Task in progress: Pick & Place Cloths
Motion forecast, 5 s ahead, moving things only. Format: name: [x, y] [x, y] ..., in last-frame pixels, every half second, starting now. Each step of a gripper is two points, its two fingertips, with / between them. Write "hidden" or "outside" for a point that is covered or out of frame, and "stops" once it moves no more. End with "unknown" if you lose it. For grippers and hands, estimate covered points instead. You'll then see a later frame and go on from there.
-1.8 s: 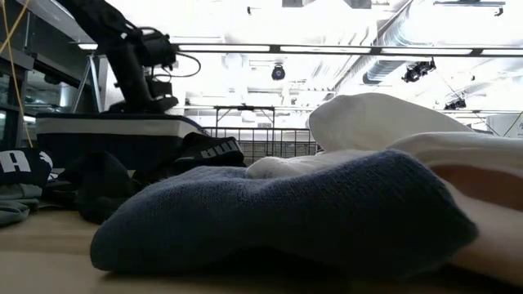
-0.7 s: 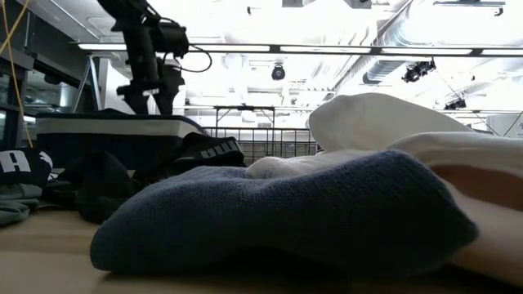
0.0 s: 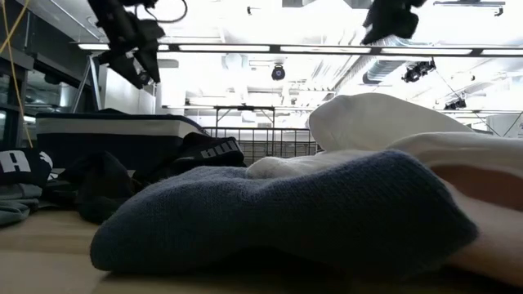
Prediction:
black Puma boxer briefs: hidden hidden hidden hidden hidden [343, 167] [324, 138] [301, 102] [264, 79] [263, 74] [263, 68]
robot's left gripper: [143, 88]/[159, 82] [161, 71]/[173, 58] [165, 66]/[174, 50] [159, 79]/[168, 64] [159, 81]/[169, 67] [159, 78]/[168, 64] [163, 74]/[167, 56] [160, 70]/[155, 51] [154, 67]/[150, 47] [153, 75]/[149, 55] [153, 75]/[149, 55]
robot's right gripper: [366, 29]/[366, 45] [392, 97]/[388, 109] [401, 135]/[388, 136] [393, 158]/[381, 155] [377, 187]/[376, 185] [353, 164]/[353, 164] [306, 99]/[306, 99] [284, 47]/[284, 47] [275, 9]/[275, 9] [273, 9]/[273, 9] outside

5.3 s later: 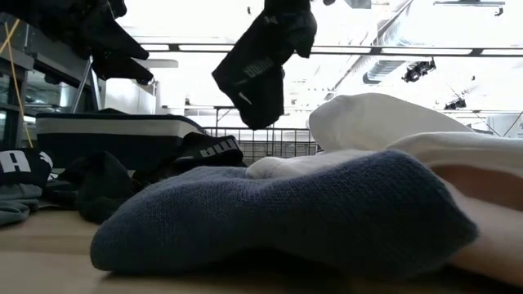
black Puma boxer briefs: [263, 65] [283, 96] [274, 125] [276, 141] [273, 147] [269, 153] stops
robot's right gripper: outside [281, 37]/[281, 37] [269, 87]/[269, 87] [265, 116]/[265, 116] [262, 110]/[268, 116] [286, 89]/[295, 101] [355, 85]/[364, 93] [420, 112]/[421, 119] [472, 136]/[470, 141] [480, 157]/[499, 154] [500, 175]/outside

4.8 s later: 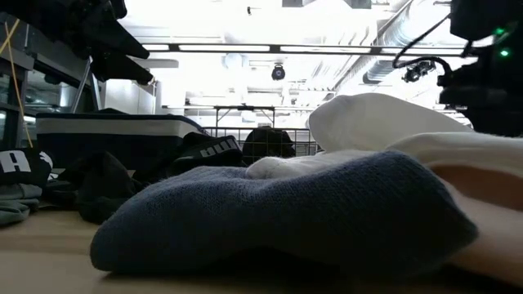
black underwear with tag: hidden hidden hidden hidden [434, 133] [358, 82] [309, 57] [290, 68] [276, 85] [273, 105] [276, 127]
robot's right gripper: [490, 160]/[513, 156] [502, 196]/outside [507, 202]/outside [480, 196]/[480, 196] [388, 112]/[388, 113] [338, 56]/[338, 56] [304, 36]/[304, 36] [291, 27]/[291, 28] [277, 59]/[277, 60] [280, 102]/[280, 102] [287, 125]/[287, 125]

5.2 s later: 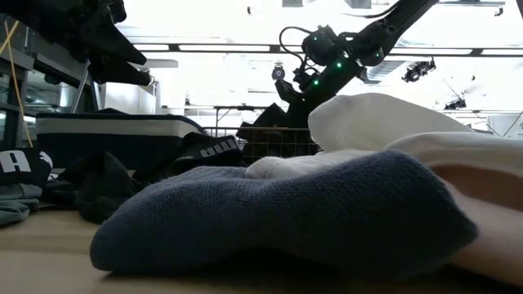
black underwear with tag: [278, 136] [278, 143] [279, 152] stops
robot's left gripper: [150, 81]/[146, 60] [150, 81]/[147, 60] [150, 81]/[147, 60] [151, 90]/[149, 71] [136, 104]/[131, 81] [119, 111]/[111, 80] [99, 106]/[83, 68] [79, 100]/[56, 61] [43, 134]/[9, 98] [6, 144]/outside outside
robot's right gripper: [285, 123]/[286, 124] [279, 107]/[291, 118] [310, 82]/[320, 96] [337, 57]/[340, 71] [362, 73]/[362, 91] [392, 83]/[390, 99] [420, 56]/[404, 82] [418, 51]/[400, 77] [407, 74]/[395, 95] stops

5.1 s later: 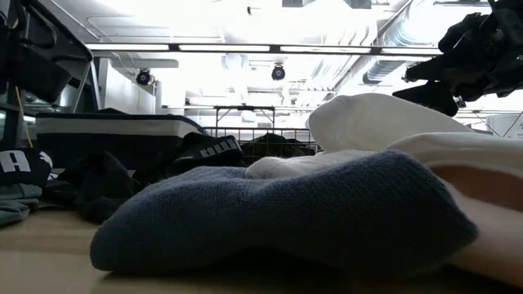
gray-green Puma boxer briefs: [11, 186] [11, 185] [7, 180] [16, 164] [31, 142] [84, 88] [175, 24] [221, 31] [254, 41] [253, 68] [261, 111]
robot's left gripper: outside outside outside outside outside [83, 35]/[83, 35] outside outside [257, 16]/[257, 15] [260, 44]/[260, 44] [267, 92]/[268, 92]

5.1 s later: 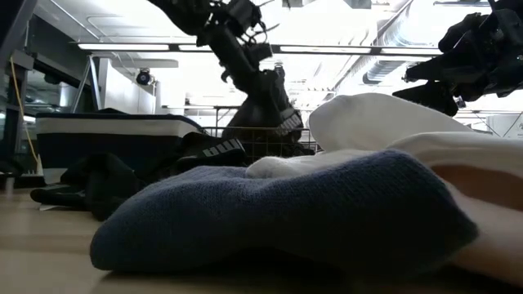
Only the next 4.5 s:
gray-green Puma boxer briefs: [263, 120] [264, 134] [264, 139] stops
robot's left gripper: [266, 101]/[266, 101] [257, 128]/[257, 128] [248, 142]/[249, 142] [245, 135]/[254, 134] [233, 113]/[247, 109] [241, 112]/[242, 112] [257, 142]/[257, 142] [261, 135]/[262, 135] [250, 107]/[258, 99] [213, 95]/[207, 84]

